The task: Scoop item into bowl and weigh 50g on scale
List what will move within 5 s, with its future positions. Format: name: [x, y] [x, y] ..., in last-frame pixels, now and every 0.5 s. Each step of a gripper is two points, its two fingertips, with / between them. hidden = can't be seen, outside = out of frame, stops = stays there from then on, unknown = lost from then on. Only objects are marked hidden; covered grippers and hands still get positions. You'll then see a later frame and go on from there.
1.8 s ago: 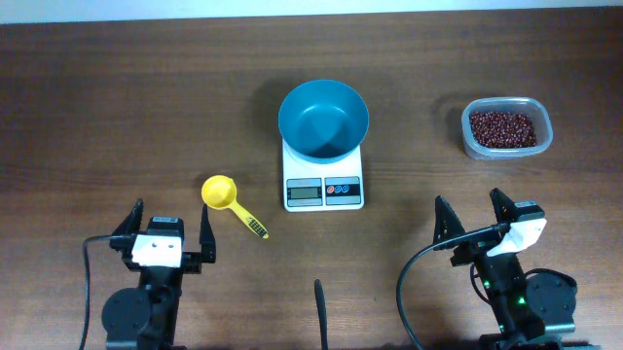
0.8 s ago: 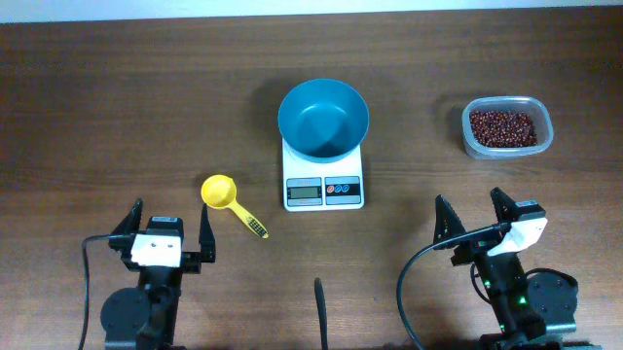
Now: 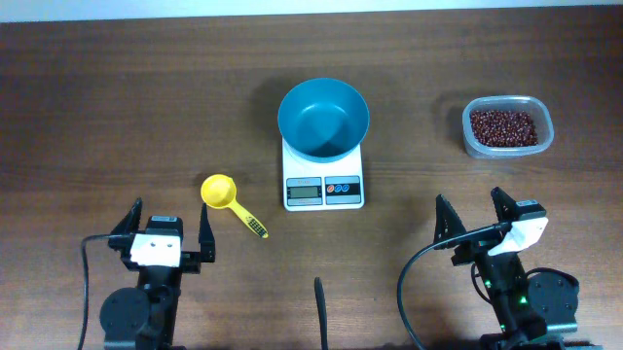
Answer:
yellow measuring scoop: [230, 202] [230, 202] [230, 202] [230, 202] [230, 202] [230, 202] [230, 202] [230, 202] [230, 202] [228, 202] [224, 214]
left gripper: [139, 198]/[204, 203] [138, 198]/[204, 203] [147, 172]/[188, 177] [156, 145]/[172, 151] [165, 119]/[156, 124] [220, 142]/[230, 171] [218, 149]/[224, 181] [216, 156]/[227, 184] [205, 167]/[219, 195] [204, 171]/[217, 197] [203, 177]/[215, 203]

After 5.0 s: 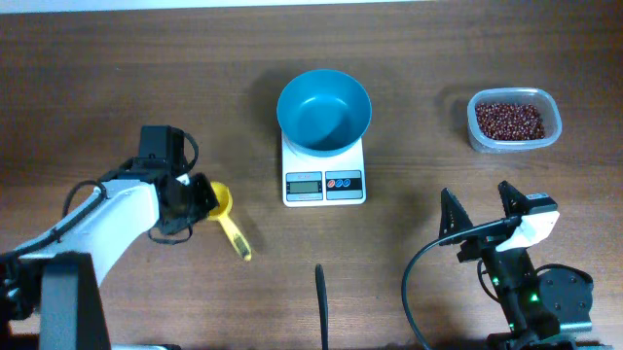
yellow measuring scoop: [224, 214] [209, 274] [202, 255] [225, 224] [255, 189] [272, 169] [273, 172] [278, 175] [288, 173] stops
left gripper: [203, 177]/[215, 203] [175, 261]/[185, 287] [168, 255]/[181, 278] [195, 216]/[203, 241] [225, 177]/[231, 202] [244, 157]/[249, 182] [248, 162]/[254, 188] [255, 165]/[261, 192] [264, 164]/[271, 192] stops
right gripper: [445, 188]/[503, 181] [446, 188]/[504, 180] [446, 188]/[504, 180] [398, 250]/[409, 283] [395, 216]/[397, 238] [382, 161]/[384, 168] [327, 165]/[328, 172] [294, 174]/[295, 180] [297, 170]/[298, 176] [301, 172]/[302, 178] [303, 173]/[304, 179]

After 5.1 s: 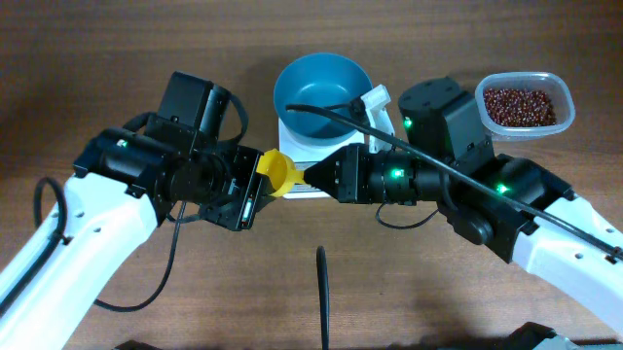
yellow measuring scoop: [290, 174] [290, 175] [291, 174] [293, 174] [294, 173] [294, 175] [293, 172] [320, 175] [407, 220] [394, 292] [366, 225]
left gripper: [266, 163]/[273, 192] [266, 164]/[273, 193] [268, 164]/[274, 192] [271, 164]/[276, 191] [273, 163]/[277, 191] [272, 165]/[277, 193] [271, 157]/[276, 190] [277, 148]/[266, 165] [210, 178]/[254, 203] [207, 191]/[250, 218] [241, 137]/[286, 167]
right gripper: [303, 173]/[304, 179] [303, 174]/[304, 180] [302, 175]/[303, 181] [301, 176]/[302, 182] [301, 177]/[302, 183] [303, 178]/[304, 184] [302, 177]/[303, 183] [329, 186]/[331, 192] [424, 243]/[426, 249] [437, 310]/[433, 319] [398, 242]/[396, 249]

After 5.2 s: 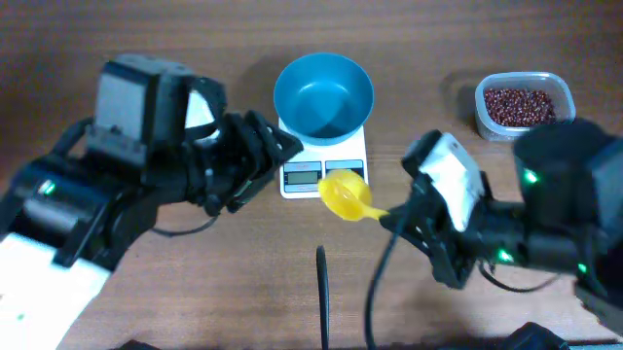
yellow measuring scoop: [354, 198] [332, 162] [334, 152] [334, 154] [322, 165] [310, 168] [299, 161] [295, 159] [292, 160] [291, 164] [359, 176]
left gripper: [255, 116]/[301, 147] [323, 124]/[296, 162] [326, 120]/[305, 158] [329, 124]/[314, 154] [323, 135]/[312, 149] [317, 139]/[305, 152] [304, 132]/[294, 144] [296, 129]/[288, 141] [294, 130]/[285, 142] [292, 127]/[284, 148] [258, 106]/[276, 146]
right gripper: [383, 215]/[381, 222] [359, 179]/[358, 186] [358, 168]/[357, 175] [354, 170]/[353, 176] [339, 179]/[338, 186] [326, 182]/[325, 189] [314, 170]/[313, 176] [310, 163]/[310, 170] [310, 163]/[310, 170] [309, 166]/[310, 173] [376, 185]/[377, 192]

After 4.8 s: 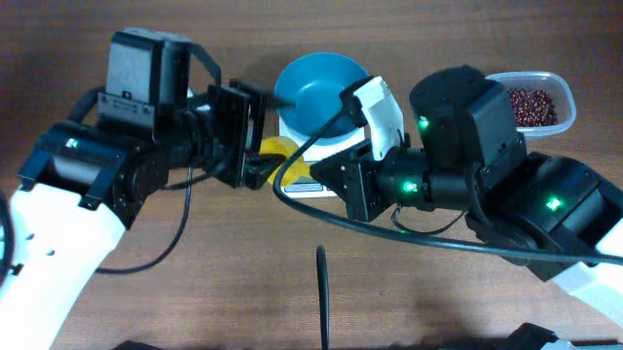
yellow measuring scoop: [293, 163] [458, 195] [515, 197] hidden [551, 131] [545, 126] [542, 122] [538, 121] [530, 115] [517, 101] [516, 71]
left gripper: [292, 104]/[285, 157] [206, 108]/[263, 129] [162, 201]/[195, 245] [164, 171]/[197, 219] [289, 165]/[297, 187] [342, 176]/[346, 184] [348, 176]/[352, 183] [348, 176]/[352, 183] [297, 164]/[299, 187] [257, 157]/[257, 199] [236, 169]/[248, 207]
right gripper: [310, 167]/[311, 174] [475, 211]/[477, 219] [525, 217]/[527, 224] [551, 164]/[553, 172] [556, 133]/[556, 141] [550, 122]/[550, 130] [547, 119]/[547, 127] [545, 118]/[545, 126] [538, 113]/[538, 121] [526, 98]/[526, 106] [524, 67]/[524, 74]

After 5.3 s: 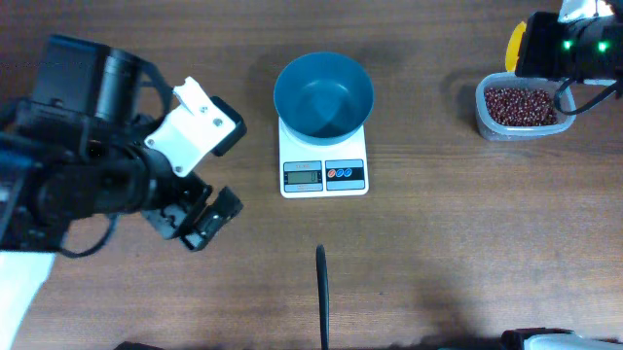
yellow measuring scoop: [528, 49] [514, 55] [566, 83] [561, 87] [556, 91] [558, 96] [567, 102] [554, 105] [544, 105] [537, 105] [538, 108]
right gripper: [537, 46]/[537, 53] [526, 52]/[526, 60] [576, 79]/[576, 87] [567, 81]/[570, 87] [558, 83]/[563, 88] [557, 87]/[563, 90] [562, 92]/[569, 94] [550, 94]/[557, 96] [541, 94]/[548, 96] [535, 96]/[541, 99] [540, 103]/[543, 110]

